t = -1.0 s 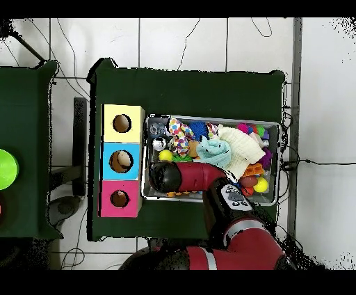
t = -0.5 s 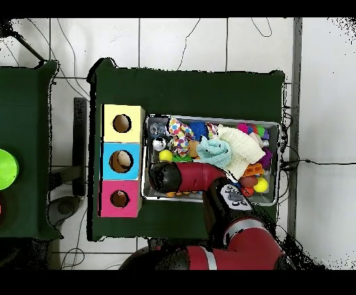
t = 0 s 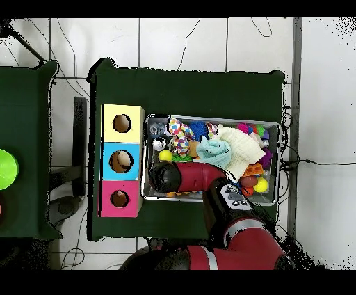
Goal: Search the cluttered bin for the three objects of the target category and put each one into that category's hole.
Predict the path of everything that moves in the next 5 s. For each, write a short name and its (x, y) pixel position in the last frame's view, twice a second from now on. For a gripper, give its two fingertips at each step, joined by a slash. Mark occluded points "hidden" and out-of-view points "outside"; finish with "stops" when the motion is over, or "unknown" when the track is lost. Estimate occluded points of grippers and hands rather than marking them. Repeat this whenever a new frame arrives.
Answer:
gripper: (159, 168)/(169, 168) (159, 168)/(168, 168) (158, 168)/(167, 168) (158, 169)/(165, 169) (160, 169)/(160, 169) (160, 169)/(161, 169) (157, 169)/(167, 169) (156, 169)/(166, 170) (157, 169)/(166, 169) (159, 168)/(159, 168) (159, 170)/(159, 170)

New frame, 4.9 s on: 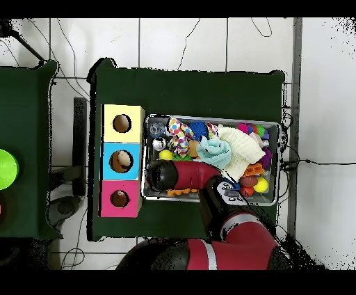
gripper: (159, 169)/(159, 169) (162, 177)/(162, 177) (173, 178)/(173, 178) (177, 168)/(177, 168) (170, 156)/(182, 157) (157, 151)/(168, 151) (151, 150)/(162, 150) (159, 152)/(170, 152) (162, 154)/(172, 154) (161, 157)/(171, 157) (160, 158)/(171, 158)

